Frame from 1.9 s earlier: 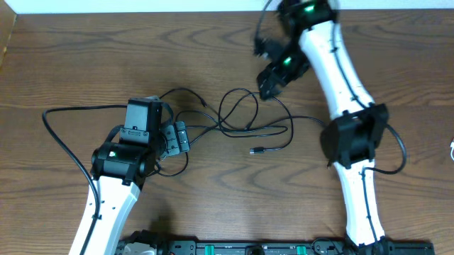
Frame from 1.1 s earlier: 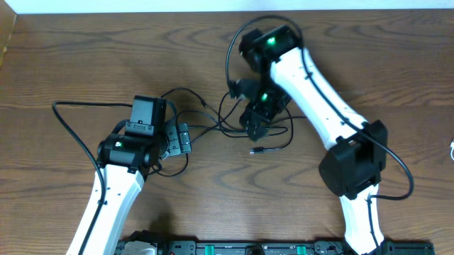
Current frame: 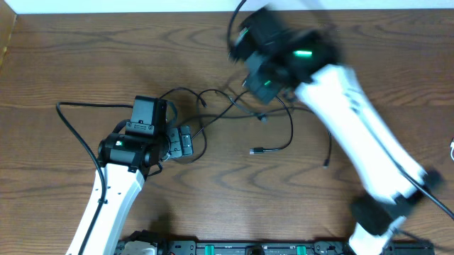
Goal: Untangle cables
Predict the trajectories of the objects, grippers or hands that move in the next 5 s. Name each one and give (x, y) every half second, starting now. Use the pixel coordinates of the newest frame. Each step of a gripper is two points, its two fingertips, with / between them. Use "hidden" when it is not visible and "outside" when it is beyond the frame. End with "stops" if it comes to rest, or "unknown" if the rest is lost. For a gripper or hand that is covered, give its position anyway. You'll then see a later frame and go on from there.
shorter black cable: (216, 123) (241, 128) (306, 152) (308, 151) (309, 150) (311, 149) (306, 145) (246, 136) (187, 127) (170, 129) (155, 119)
longer black cable: (258, 115) (323, 115) (369, 150) (371, 145) (374, 140) (376, 135) (372, 133) (334, 117) (297, 101) (307, 121) (328, 136)
robot's left gripper: (157, 142)/(191, 138) (161, 143)/(194, 139) (215, 139)/(235, 155) (246, 131)/(261, 156) (279, 138)/(289, 165) (293, 141)/(303, 168) (285, 152)/(286, 153) (180, 91)/(182, 92) (134, 104)/(136, 104) (85, 110)/(87, 110) (109, 92)/(111, 92)
robot's right gripper: (262, 78)/(262, 78) outside outside (428, 17)/(428, 17) (423, 27)/(423, 27) (421, 31)/(421, 31) (424, 35)/(424, 35) (417, 30)/(417, 30) outside outside outside

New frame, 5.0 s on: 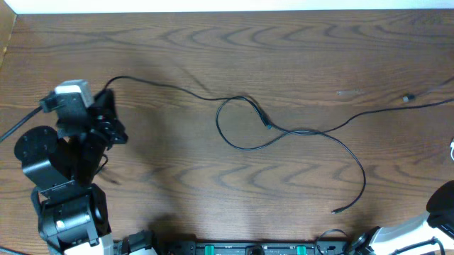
shorter black cable: (155, 119) (158, 122) (160, 125) (160, 126) (163, 133) (163, 135) (167, 144) (171, 155) (176, 166) stops
longer black cable: (328, 136) (324, 126) (320, 115) (319, 113) (319, 113) (319, 113) (319, 113) (319, 113) (319, 113) (319, 111) (319, 101)
robot's left gripper: (109, 92)/(111, 92) (156, 107)/(157, 109) (137, 92)/(138, 93) (123, 96)/(124, 96) (134, 108)/(135, 108) (135, 111)/(139, 110) (149, 110)/(151, 110) (146, 122)/(163, 117) (161, 125)/(179, 123) stops
robot's right gripper: outside (401, 45)/(412, 47) (349, 66)/(383, 59) (312, 105)/(343, 104) (276, 111)/(302, 133) (283, 116)/(298, 145) (301, 118)/(314, 146) (299, 113)/(314, 139) (300, 119)/(313, 140) (308, 129)/(308, 129) (310, 123)/(310, 123)

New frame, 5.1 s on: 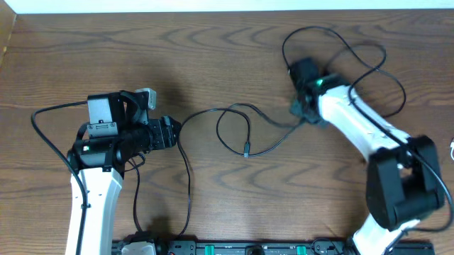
longer black cable: (319, 99) (330, 85) (377, 83) (415, 84) (415, 91) (415, 99) stops
robot's left gripper: (163, 125)/(182, 124) (164, 126)/(183, 125) (179, 132)/(197, 135) (212, 140)/(229, 151) (231, 151)/(246, 167) (235, 154)/(250, 170) (232, 143)/(252, 160) (229, 146)/(253, 164) (228, 150)/(252, 167) stops
robot's right gripper: (310, 112)/(310, 112) (332, 49)/(332, 49) (414, 24)/(414, 24) outside outside outside (400, 56)/(432, 66) (339, 75)/(369, 71) (372, 82)/(408, 90) (390, 106)/(425, 119) (397, 102)/(431, 116)

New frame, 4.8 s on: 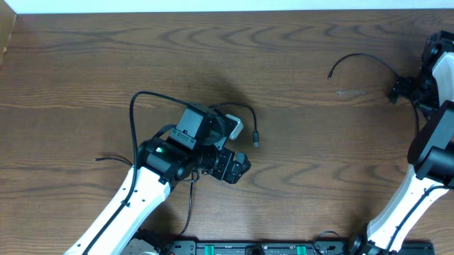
longer black cable: (415, 101) (415, 101) (421, 97) (426, 97) (423, 96) (416, 93) (415, 93) (413, 92) (412, 94) (423, 117) (435, 141)
robot's right gripper: (397, 103)/(431, 117) (395, 110)/(425, 123) (428, 128)/(428, 128) (453, 142)/(453, 142) (409, 104)/(416, 123) (346, 93)/(374, 105) (351, 93)/(375, 102) (345, 86)/(364, 92) (346, 86)/(353, 89) (360, 102)/(360, 102) outside

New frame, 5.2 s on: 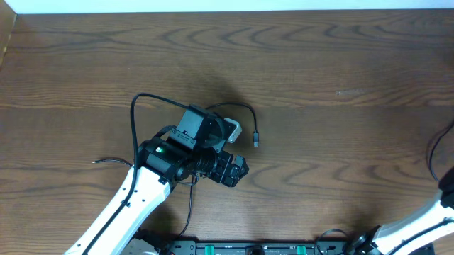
longer black cable: (440, 152) (433, 124) (431, 116) stops
robot's left gripper: (226, 155)/(250, 171) (226, 155)/(250, 171) (226, 154)/(250, 171) (228, 135)/(254, 148) (146, 132)/(180, 125) (78, 180)/(109, 154) (70, 186)/(101, 158) stops
robot's right gripper: outside outside (452, 64)/outside (344, 65)/(376, 67) (280, 106)/(307, 90) (239, 139)/(257, 114) (204, 199)/(206, 166) (219, 221)/(201, 192) (210, 214)/(192, 186) (196, 198)/(178, 169) (190, 206)/(175, 180)

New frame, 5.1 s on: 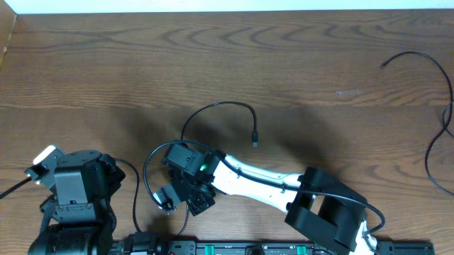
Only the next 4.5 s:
shorter black cable: (177, 170) (177, 170) (182, 162) (186, 156) (186, 156) (188, 156) (201, 132) (294, 112) (391, 109) (420, 115)
robot's left gripper: (70, 186)/(101, 158) (70, 186)/(101, 158) (70, 186)/(101, 158) (70, 187)/(101, 158) (70, 187)/(101, 159) (70, 188)/(102, 160) (70, 188)/(102, 160) (70, 188)/(102, 160) (71, 189)/(102, 161) (79, 186)/(111, 160)
robot's right gripper: (192, 208)/(177, 182) (194, 209)/(184, 191) (186, 199)/(186, 199) (188, 200)/(185, 192) (190, 201)/(187, 193) (190, 198)/(190, 197) (202, 161)/(202, 161) (300, 43)/(300, 43) outside outside

